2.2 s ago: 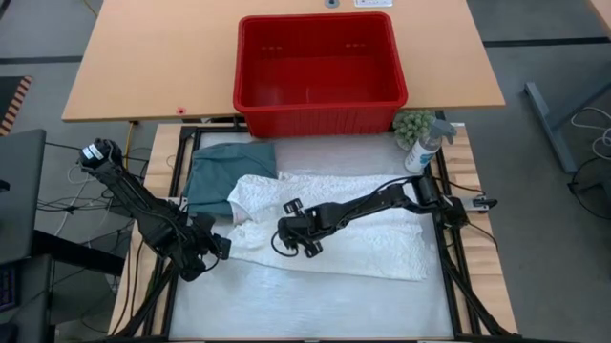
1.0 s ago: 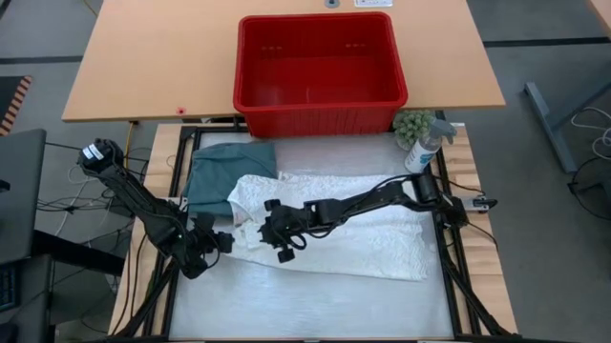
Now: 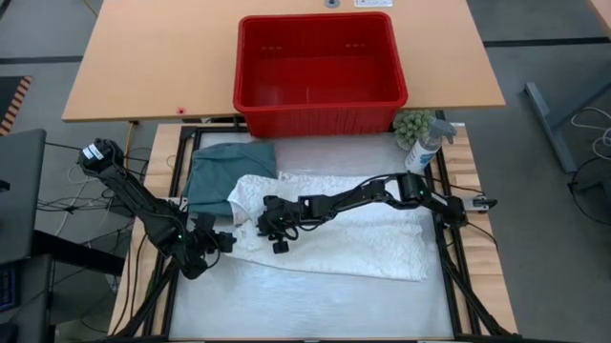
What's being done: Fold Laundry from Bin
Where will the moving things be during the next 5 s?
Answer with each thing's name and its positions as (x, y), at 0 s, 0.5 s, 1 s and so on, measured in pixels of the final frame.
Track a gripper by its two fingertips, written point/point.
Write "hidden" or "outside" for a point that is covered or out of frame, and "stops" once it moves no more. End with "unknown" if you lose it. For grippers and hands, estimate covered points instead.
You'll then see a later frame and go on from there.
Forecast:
robot's left gripper: (234, 240)/(237, 240) (234, 240)/(237, 240) (233, 241)/(236, 242) (229, 237)/(232, 238) (223, 234)/(226, 235) (205, 242)/(209, 244) (239, 249)/(240, 250) (266, 234)/(266, 234) (284, 277)/(284, 277) (274, 254)/(274, 254) (270, 252)/(270, 252)
robot's right gripper: (257, 232)/(256, 224) (253, 219)/(253, 218) (258, 215)/(258, 212) (260, 216)/(259, 212) (266, 206)/(265, 201) (318, 247)/(317, 244) (350, 269)/(350, 267) (371, 252)/(371, 252) (377, 253)/(377, 253) (375, 246)/(375, 246) (373, 250)/(373, 250)

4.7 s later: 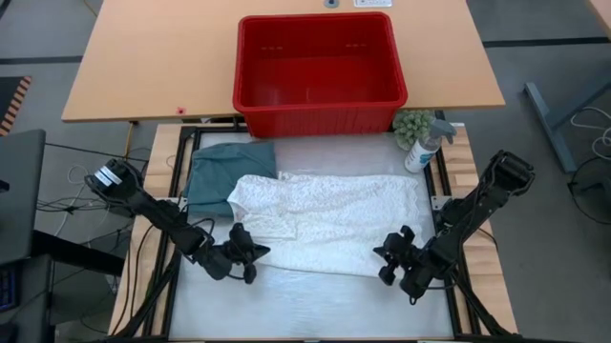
white lace shirt: (327, 225) (327, 225) (326, 232) (324, 249) (321, 264) (318, 267) stops
robot's left gripper: (271, 251)/(271, 251) (270, 254)/(270, 254) (265, 277)/(265, 277) (257, 293)/(257, 293) (263, 316)/(263, 316) (253, 311)/(253, 311) (255, 325)/(256, 328) (240, 232)/(243, 235) (251, 211)/(256, 221) stops
robot's right gripper: (373, 249)/(373, 249) (372, 253)/(372, 253) (371, 274)/(371, 274) (376, 296)/(376, 296) (377, 306)/(377, 306) (380, 307)/(381, 304) (376, 303)/(376, 302) (370, 252)/(374, 244) (373, 221)/(376, 206) (373, 214)/(373, 199) (377, 222)/(377, 208)

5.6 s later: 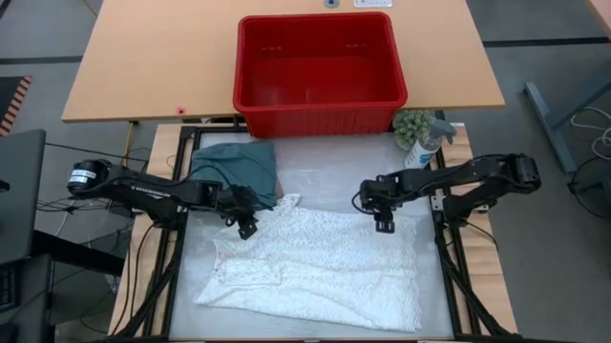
white lace shirt: (317, 268) (317, 268) (317, 268) (317, 268) (316, 271) (315, 277) (313, 284) stops
robot's left gripper: (255, 214)/(258, 221) (256, 215)/(258, 219) (258, 217)/(258, 217) (264, 220)/(264, 220) (260, 229)/(260, 229) (254, 238)/(254, 238) (248, 249)/(248, 249) (241, 261)/(241, 261) (241, 273)/(241, 273) (242, 279)/(243, 282) (237, 283)/(241, 292)
robot's right gripper: (374, 217)/(374, 205) (376, 222)/(376, 218) (376, 219)/(376, 218) (375, 223)/(375, 223) (380, 237)/(380, 237) (387, 254)/(387, 253) (384, 264)/(384, 263) (380, 279)/(380, 278) (378, 296)/(378, 294) (381, 302)/(381, 295) (382, 307)/(382, 292)

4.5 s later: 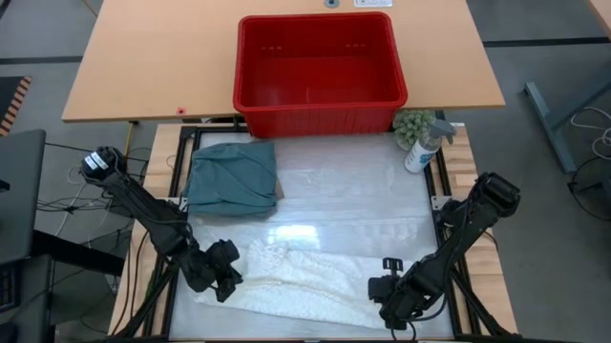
robot's left gripper: (242, 279)/(243, 282) (237, 283)/(241, 292) (234, 265)/(238, 273) (242, 245)/(248, 252) (249, 242)/(256, 248) (254, 251)/(258, 255) (252, 267)/(252, 267) (245, 269)/(245, 269) (239, 279)/(239, 279) (246, 270)/(246, 270) (238, 269)/(243, 276)

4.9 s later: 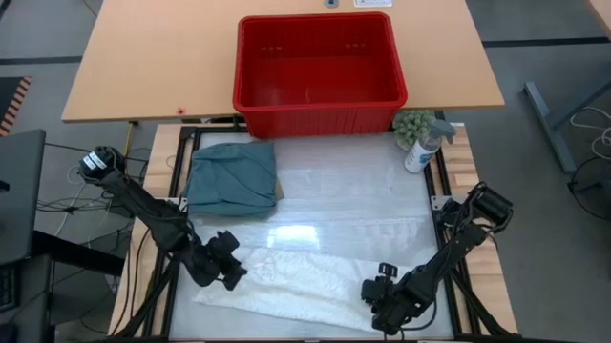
robot's left gripper: (244, 267)/(248, 273) (234, 269)/(240, 277) (233, 269)/(239, 278) (227, 282)/(232, 293) (230, 276)/(236, 287) (233, 284)/(236, 289) (231, 300)/(231, 300) (225, 306)/(225, 306) (235, 296)/(237, 300) (241, 269)/(244, 273) (263, 255)/(265, 261)

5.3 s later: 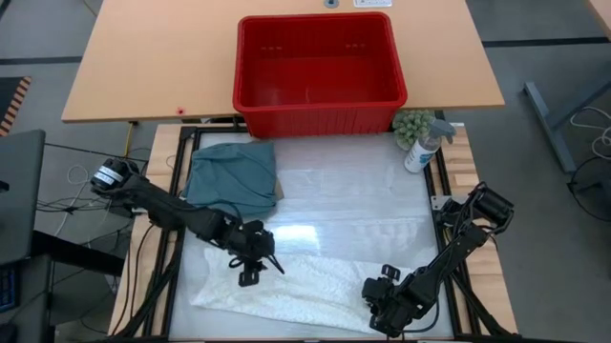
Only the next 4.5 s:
robot's left gripper: (268, 258)/(268, 269) (264, 264)/(262, 279) (267, 266)/(267, 272) (283, 270)/(283, 270) (278, 275)/(278, 279) (266, 270)/(268, 279) (244, 269)/(250, 276) (229, 278)/(237, 281) (236, 279)/(244, 282) (239, 279)/(246, 281)

